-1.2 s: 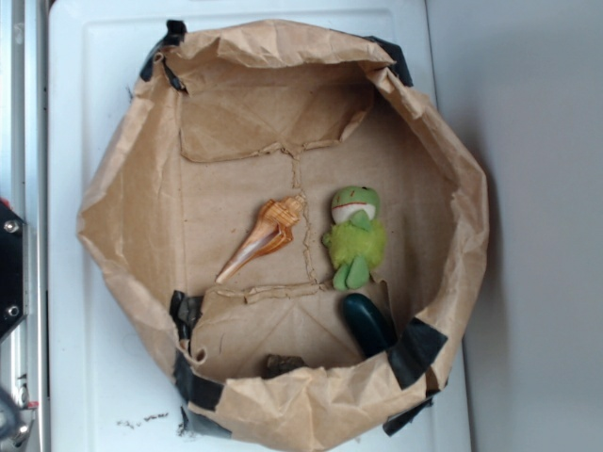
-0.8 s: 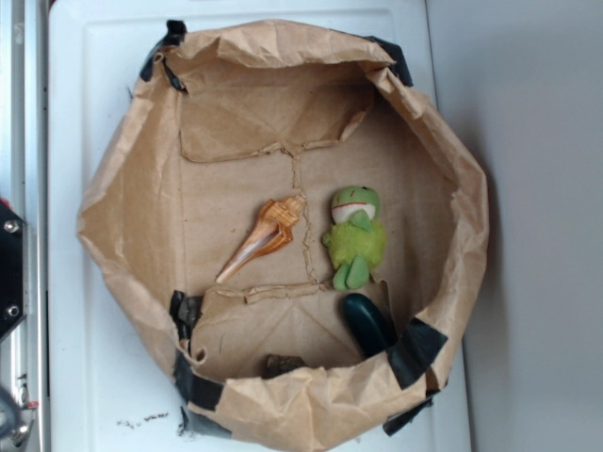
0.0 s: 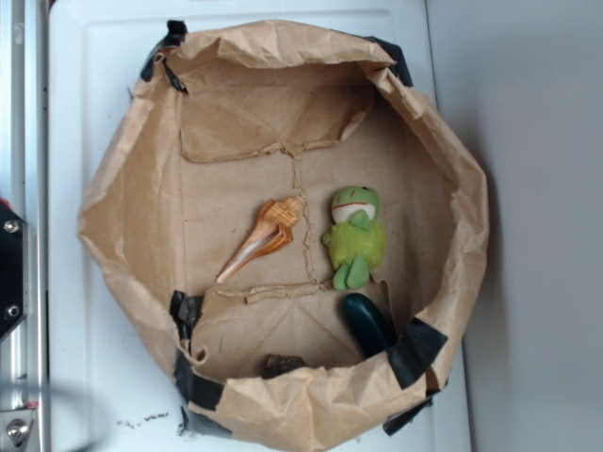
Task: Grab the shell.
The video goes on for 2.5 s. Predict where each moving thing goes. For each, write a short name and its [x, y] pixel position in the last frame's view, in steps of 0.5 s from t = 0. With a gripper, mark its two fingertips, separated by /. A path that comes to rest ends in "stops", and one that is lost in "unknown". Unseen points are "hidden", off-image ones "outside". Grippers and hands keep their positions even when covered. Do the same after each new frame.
black robot gripper: outside [127, 251]/[207, 242] [210, 239]/[286, 230] [226, 234]/[294, 223] [241, 232]/[302, 222] [253, 230]/[307, 220]

